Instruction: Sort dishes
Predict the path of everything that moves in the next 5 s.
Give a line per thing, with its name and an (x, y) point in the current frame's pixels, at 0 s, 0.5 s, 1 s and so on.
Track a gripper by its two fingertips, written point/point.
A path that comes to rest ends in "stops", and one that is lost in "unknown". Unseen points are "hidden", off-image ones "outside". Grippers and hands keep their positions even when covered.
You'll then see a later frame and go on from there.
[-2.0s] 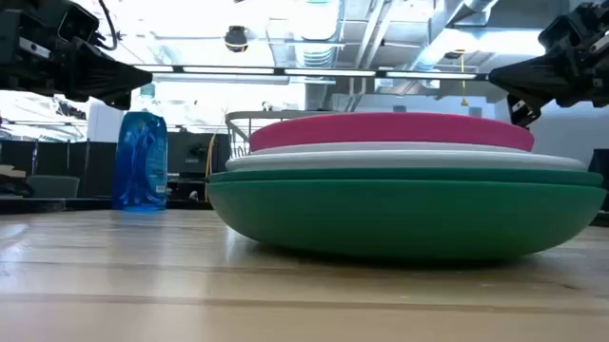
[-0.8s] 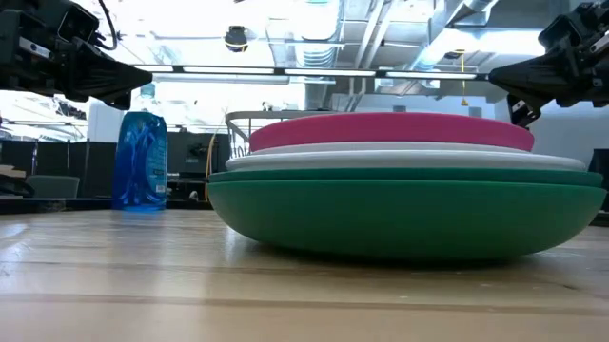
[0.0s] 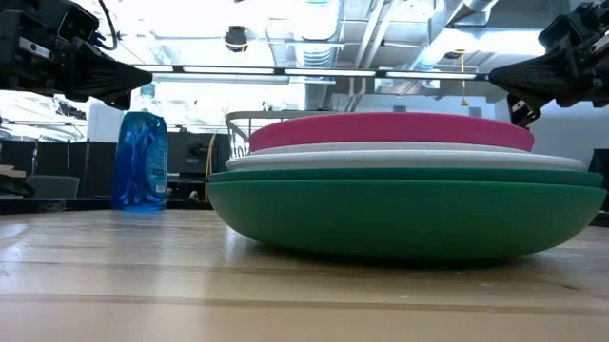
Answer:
right gripper: (488, 77)/(507, 99) (488, 77)/(507, 99) (488, 77)/(507, 99) outside outside outside outside outside (462, 0)/(472, 2) (452, 0)/(461, 17) (446, 1)/(455, 32)

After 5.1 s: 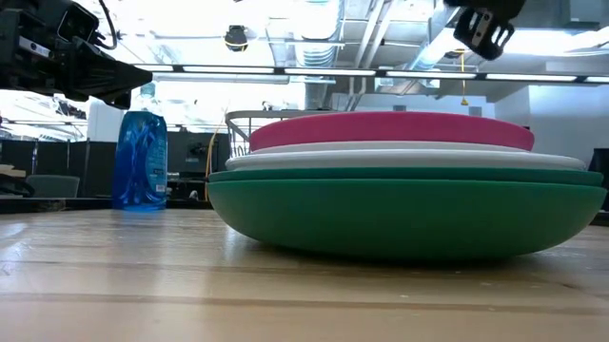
orange plate: hidden hidden hidden hidden hidden hidden (395, 125) (383, 137) (381, 129) (375, 131) (378, 136)
pink plate: (391, 142) (391, 142) (391, 142) (391, 142) (391, 142) (392, 139) (393, 129) (383, 140) (381, 132) (375, 135) (378, 140)
small white plate: (391, 165) (391, 165) (391, 165) (391, 165) (391, 165) (391, 161) (391, 149) (384, 161) stops
left gripper: (152, 77)/(131, 94) (153, 77)/(131, 94) (156, 77)/(131, 94) (151, 50)/(130, 83) (160, 23)/(141, 51) (183, 0)/(164, 12) (227, 2)/(204, 8) (253, 9)/(235, 27) (304, 25)/(264, 40) (303, 60)/(260, 64) (306, 0)/(271, 7)
right gripper: (444, 1)/(454, 35) (448, 38)/(456, 60) (469, 74)/(476, 77) (485, 85)/(472, 78) (493, 102)/(469, 83) (502, 126)/(466, 95) (524, 160)/(468, 116) (511, 157)/(462, 116) (504, 146)/(458, 113) (501, 150)/(457, 116) (506, 155)/(461, 117)

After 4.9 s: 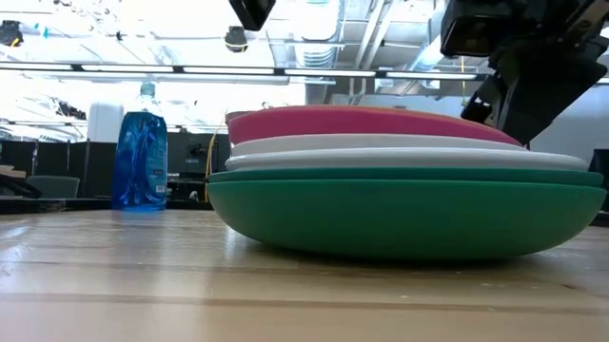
orange plate: (377, 136) (380, 138) (380, 139) (380, 139) (380, 139) (380, 139) (380, 139) (383, 136) (383, 130) (383, 130) (377, 114)
left gripper: (309, 0)/(274, 3) (296, 1)/(261, 21) (303, 19)/(261, 31) (302, 89)/(256, 90) (279, 128)/(249, 127) (277, 130)/(249, 129) (274, 136)/(250, 135) (275, 140)/(251, 139) (271, 145)/(248, 148) (272, 147)/(248, 150) (266, 150)/(245, 155)
right gripper: (505, 155)/(461, 118) (508, 152)/(462, 115) (497, 143)/(455, 112) (483, 143)/(449, 113) (481, 143)/(449, 114) (482, 143)/(450, 114) (485, 143)/(452, 114) (485, 141)/(452, 115) (486, 136)/(457, 113) (459, 122)/(441, 98) (483, 95)/(466, 81)

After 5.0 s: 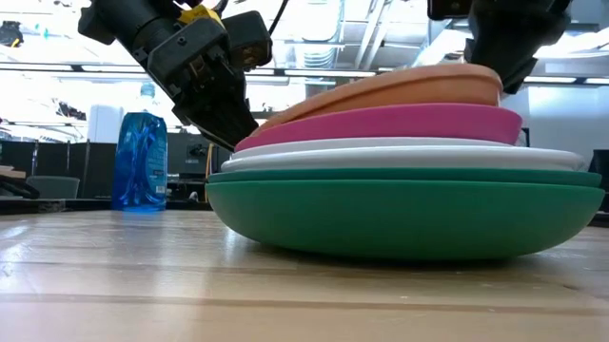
orange plate: (377, 114) (373, 109) (371, 106) (371, 110) (370, 118) (369, 127) (378, 110) (389, 87) (397, 66) (395, 56) (403, 58)
pink plate: (380, 139) (379, 138) (379, 138) (377, 137) (373, 135) (370, 133) (378, 116) (389, 95) (398, 78) (398, 76) (404, 87)
small white plate: (376, 163) (376, 163) (376, 163) (375, 162) (373, 161) (371, 159) (381, 142) (394, 122) (403, 105) (403, 105) (407, 117)
large white plate: (402, 181) (402, 181) (402, 181) (400, 179) (397, 177) (395, 174) (405, 170) (419, 165) (430, 161) stops
dark green plate: (405, 202) (405, 202) (405, 202) (405, 202) (404, 202) (403, 202) (414, 200) (428, 198) (440, 196) stops
green plate: (405, 218) (405, 218) (405, 218) (405, 218) (404, 218) (403, 218) (414, 218) (428, 220) (439, 220) stops
left gripper: (266, 150)/(245, 155) (264, 150)/(245, 155) (264, 150)/(245, 155) (264, 151)/(244, 155) (265, 152)/(244, 156) (265, 153)/(244, 157) (270, 154)/(248, 159) (276, 155)/(254, 161) (280, 156)/(259, 164) (279, 157)/(258, 164) (282, 148)/(259, 155)
right gripper: (483, 95)/(466, 81) (476, 62)/(458, 31) (504, 40)/(437, 21) (522, 54)/(420, 38) (518, 89)/(412, 56) (515, 124)/(404, 74) (523, 95)/(416, 58) (535, 50)/(433, 34) (544, 14)/(447, 14) outside outside

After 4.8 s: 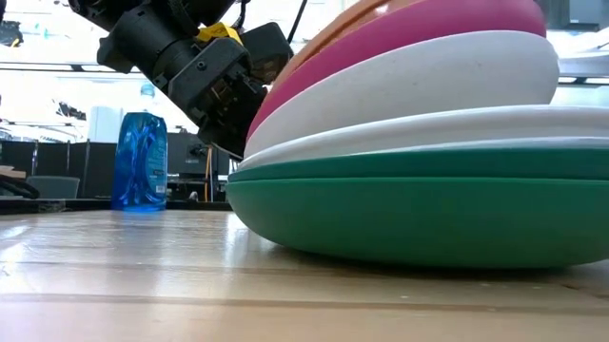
orange plate: (397, 56) (411, 60) (412, 39) hidden hidden hidden hidden hidden (390, 0) stops
pink plate: (398, 76) (413, 105) (427, 128) (433, 136) stops
small white plate: (402, 105) (414, 136) (426, 159) hidden hidden hidden hidden hidden hidden hidden hidden
large white plate: (430, 161) (434, 168) (440, 173) stops
left gripper: (279, 157)/(258, 164) (286, 134)/(262, 142) (233, 51)/(218, 61) (187, 1)/(178, 7) (189, 31)/(185, 26) (204, 54)/(207, 37) (223, 31)/(227, 7) outside (266, 10)/(262, 0) outside outside

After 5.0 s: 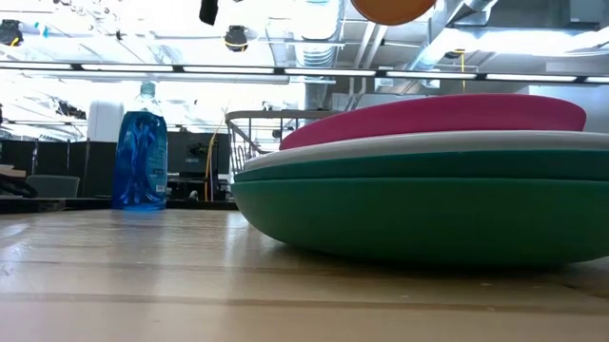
orange plate: (393, 0) (389, 0) (372, 0) (356, 0) (339, 0) hidden hidden hidden hidden hidden hidden

